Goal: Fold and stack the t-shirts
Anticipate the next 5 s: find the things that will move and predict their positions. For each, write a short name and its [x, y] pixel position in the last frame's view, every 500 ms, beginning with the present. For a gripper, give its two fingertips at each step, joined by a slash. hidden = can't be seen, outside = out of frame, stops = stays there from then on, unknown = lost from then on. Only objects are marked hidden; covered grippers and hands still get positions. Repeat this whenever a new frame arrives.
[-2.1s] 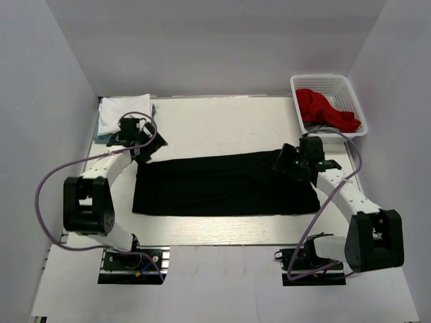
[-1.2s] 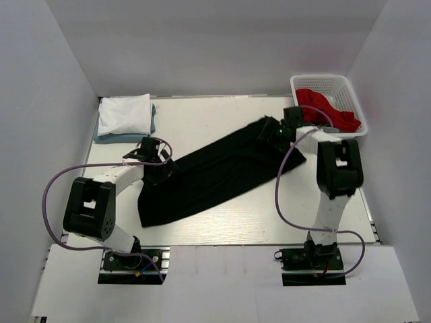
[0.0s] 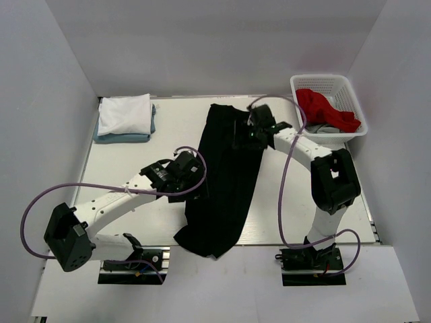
black t-shirt: [225, 180] [223, 174] [233, 158] [233, 158] [233, 158] [233, 158] [234, 160] [234, 161] [234, 162] [235, 156] [235, 143]
robot's left gripper: [185, 200]/[208, 196] [181, 196]/[204, 192] [187, 188]/[209, 186] [187, 223]/[208, 223] [208, 233]/[218, 234] [212, 230]/[212, 230] [208, 226]/[208, 226] [206, 229]/[211, 230] [207, 227]/[211, 227] [212, 215]/[212, 215] [219, 168]/[219, 168]
robot's right gripper: [233, 146]/[251, 146] [232, 151]/[249, 154] [238, 136]/[255, 139] [249, 172]/[266, 175] [255, 214]/[268, 218] [255, 218]/[255, 218] [256, 218]/[256, 218] [257, 223]/[257, 223] [257, 223]/[257, 223] [255, 211]/[255, 211] [252, 168]/[252, 168]

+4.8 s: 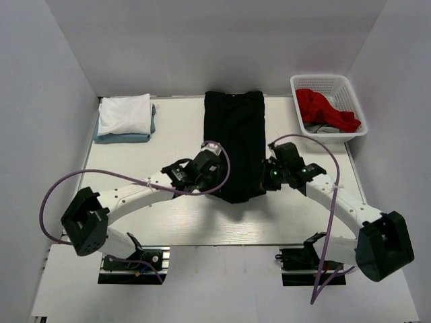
black t-shirt: [235, 146] [235, 139] [234, 134] [234, 133] [234, 133] [234, 133] [234, 133] [231, 155] [227, 171] [227, 173] [225, 166]
robot's left gripper: [219, 187]/[219, 187] [216, 147]/[216, 147] [212, 134]/[212, 134] [208, 130]/[220, 129] [192, 132]/[212, 128] [195, 167]/[211, 165] [209, 169]/[209, 169] [204, 189]/[204, 189] [205, 192]/[205, 192] [199, 176]/[199, 176] [194, 152]/[194, 152]
robot's right gripper: [253, 187]/[253, 187] [252, 146]/[252, 146] [250, 133]/[250, 133] [247, 129]/[257, 134] [247, 127]/[264, 133] [253, 164]/[269, 170] [259, 170]/[259, 170] [266, 179]/[266, 179] [271, 182]/[271, 182] [266, 164]/[266, 164] [257, 140]/[257, 140]

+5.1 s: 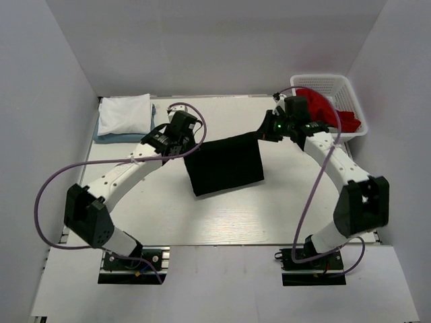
black t-shirt: [224, 164] [221, 161] [221, 160] [221, 159] [218, 159] [216, 159] [216, 159] [218, 157] [208, 150] [184, 135] [157, 117]
robot's left gripper: [192, 148]/[192, 148] [187, 147]/[187, 147] [177, 146]/[197, 139] [190, 144]/[209, 138] [188, 152]/[207, 146] [180, 146]/[200, 139] [181, 171]/[200, 164] [197, 159]/[197, 159] [183, 145]/[184, 145] [166, 111]/[166, 112] [147, 94]/[148, 95]
robot's right gripper: [254, 136]/[254, 136] [242, 130]/[242, 130] [236, 123]/[251, 127] [226, 126]/[237, 130] [222, 131]/[232, 136] [233, 126]/[248, 129] [242, 143]/[258, 146] [246, 143]/[262, 147] [259, 148]/[277, 153] [275, 155]/[295, 161] [276, 157]/[295, 163]

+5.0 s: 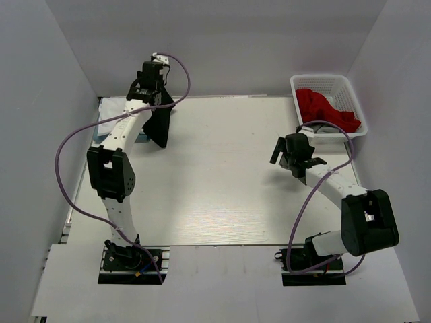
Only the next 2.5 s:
black t-shirt: [156, 116] [145, 101] [140, 113] [132, 113] [127, 115] [127, 115]
robot's left gripper: [147, 93]/[147, 93] [134, 79]/[135, 79] [124, 93]/[125, 93] [106, 98]/[112, 99] [93, 98]/[114, 98] [145, 142]/[166, 138]
robot's right gripper: [276, 157]/[295, 163] [272, 153]/[292, 159] [271, 148]/[290, 154] [268, 146]/[287, 152] [266, 148]/[285, 154] [265, 170]/[283, 175]

